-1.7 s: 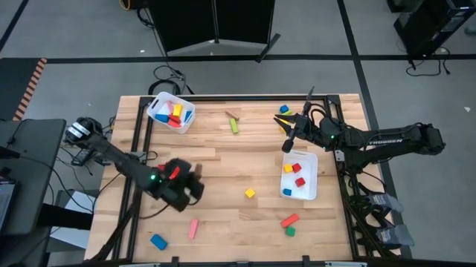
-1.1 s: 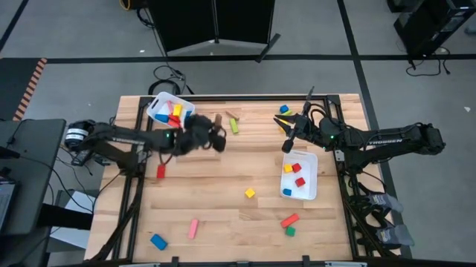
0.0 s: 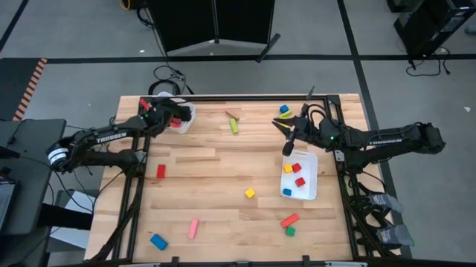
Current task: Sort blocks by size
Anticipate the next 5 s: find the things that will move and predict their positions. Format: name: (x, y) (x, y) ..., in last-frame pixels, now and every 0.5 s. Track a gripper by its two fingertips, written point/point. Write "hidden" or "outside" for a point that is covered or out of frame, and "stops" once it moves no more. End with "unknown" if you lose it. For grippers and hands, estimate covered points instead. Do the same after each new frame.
long pink block: (193, 228) (193, 228) (193, 228) (193, 228) (193, 228) (193, 228) (193, 228) (193, 228) (193, 228) (197, 236) (202, 245)
robot's left gripper: (171, 106)/(180, 106) (192, 107)/(202, 111) (202, 123)/(209, 130) (203, 131)/(209, 139) (204, 135)/(210, 144) (207, 143)/(210, 153) (210, 171)/(211, 182) (206, 187)/(210, 196) (196, 206)/(204, 213) (193, 220)/(204, 226) (189, 226)/(203, 233)
robot's right gripper: (272, 122)/(273, 120) (255, 160)/(255, 153) (254, 189)/(250, 176) (254, 200)/(247, 189) (252, 200)/(247, 191) (247, 190)/(244, 184) (282, 165)/(281, 157) (299, 172)/(301, 156) (273, 161)/(276, 143) (255, 158)/(258, 139) (252, 160)/(254, 142)

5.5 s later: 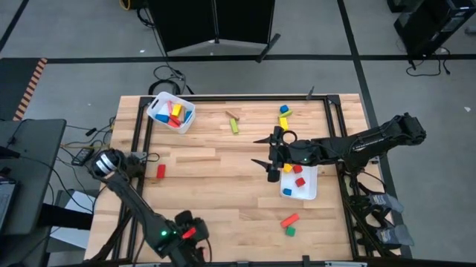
long pink block: (201, 247) (199, 251) hidden hidden hidden hidden hidden hidden hidden (187, 116) (187, 116)
robot's left gripper: (200, 232)/(204, 248) (193, 243)/(197, 262) (195, 239)/(198, 254) (198, 238)/(199, 243) (210, 190)/(213, 195) (196, 113)/(200, 116) (175, 102)/(179, 105) (175, 104)/(186, 110) (193, 113)/(202, 121) (202, 121)/(207, 130) (201, 121)/(207, 131)
robot's right gripper: (252, 160)/(254, 143) (252, 160)/(254, 143) (252, 159)/(254, 143) (252, 159)/(254, 144) (253, 159)/(255, 144) (262, 156)/(265, 141) (274, 163)/(275, 148) (274, 164)/(276, 148) (265, 146)/(271, 132) (241, 133)/(249, 123) (230, 132)/(238, 124)

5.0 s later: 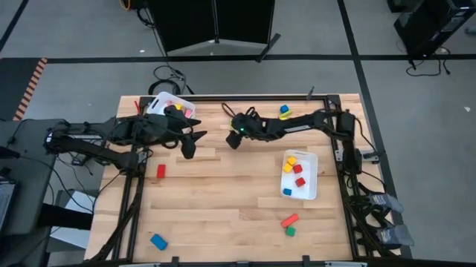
long lime green block: (234, 125) (234, 125) hidden (224, 125) (206, 119) (195, 112) (184, 104) (181, 105) hidden (178, 117) (178, 117)
robot's left gripper: (201, 121)/(207, 131) (200, 121)/(206, 131) (200, 122)/(206, 131) (201, 121)/(206, 131) (203, 117)/(209, 127) (205, 114)/(210, 124) (205, 115)/(210, 125) (205, 115)/(210, 125) (202, 118)/(208, 127) (172, 145)/(182, 150) (171, 159)/(181, 165)
robot's right gripper: (230, 132)/(238, 124) (231, 133)/(239, 126) (235, 133)/(238, 130) (229, 138)/(232, 134) (202, 123)/(205, 119) (179, 111)/(182, 107) (177, 109)/(181, 106) (176, 111)/(182, 102) (199, 107)/(202, 102) (251, 117)/(254, 111) (266, 129)/(268, 122)

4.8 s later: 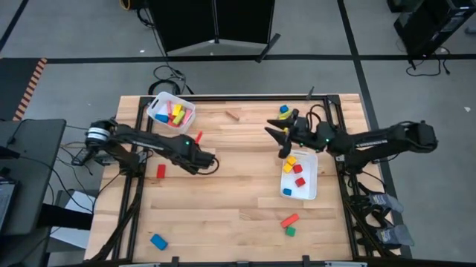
robot's left gripper: (172, 154)/(181, 160) (166, 169)/(176, 172) (159, 170)/(170, 172) (158, 170)/(169, 171) (156, 170)/(166, 172) (158, 172)/(168, 173) (161, 172)/(168, 173) (172, 165)/(178, 166) (187, 129)/(193, 131) (168, 105)/(176, 107) (175, 102)/(189, 107)

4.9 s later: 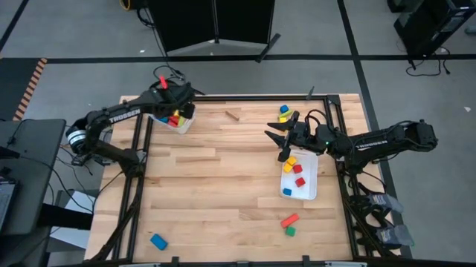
yellow rectangular block: (283, 124) hidden hidden (283, 124) (283, 124) (283, 124) (284, 125) (274, 127) (248, 124) (218, 114) (187, 104)
robot's left gripper: (166, 102)/(180, 106) (203, 116)/(215, 124) (215, 135)/(225, 146) (204, 134)/(215, 146) (198, 137)/(208, 150) (199, 132)/(206, 142) (198, 131)/(205, 141) (198, 130)/(205, 140) (198, 128)/(205, 139) (190, 121)/(197, 131) (188, 119)/(195, 129)
robot's right gripper: (265, 131)/(267, 124) (257, 126)/(261, 120) (256, 121)/(259, 115) (245, 121)/(248, 115) (277, 117)/(282, 113) (278, 127)/(290, 121) (278, 129)/(289, 124) (279, 131)/(284, 129) (234, 127)/(238, 124) (191, 109)/(194, 105) (177, 104)/(181, 100)

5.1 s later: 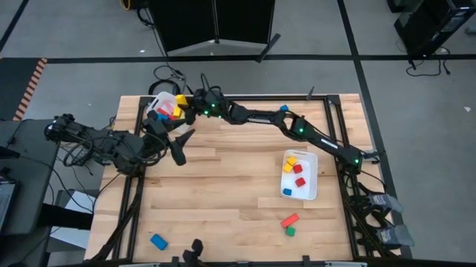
yellow rectangular block: (181, 102) (183, 108) (184, 114) stops
robot's left gripper: (188, 119)/(195, 129) (188, 119)/(195, 129) (188, 121)/(195, 130) (194, 127)/(201, 137) (199, 176)/(199, 188) (167, 216)/(165, 231) (158, 233)/(155, 250) (162, 236)/(158, 253) (162, 235)/(157, 251) (162, 234)/(160, 241) (201, 175)/(203, 182)
robot's right gripper: (178, 105)/(181, 101) (176, 111)/(181, 103) (182, 110)/(183, 110) (238, 124)/(239, 124) (268, 143)/(268, 142) stops

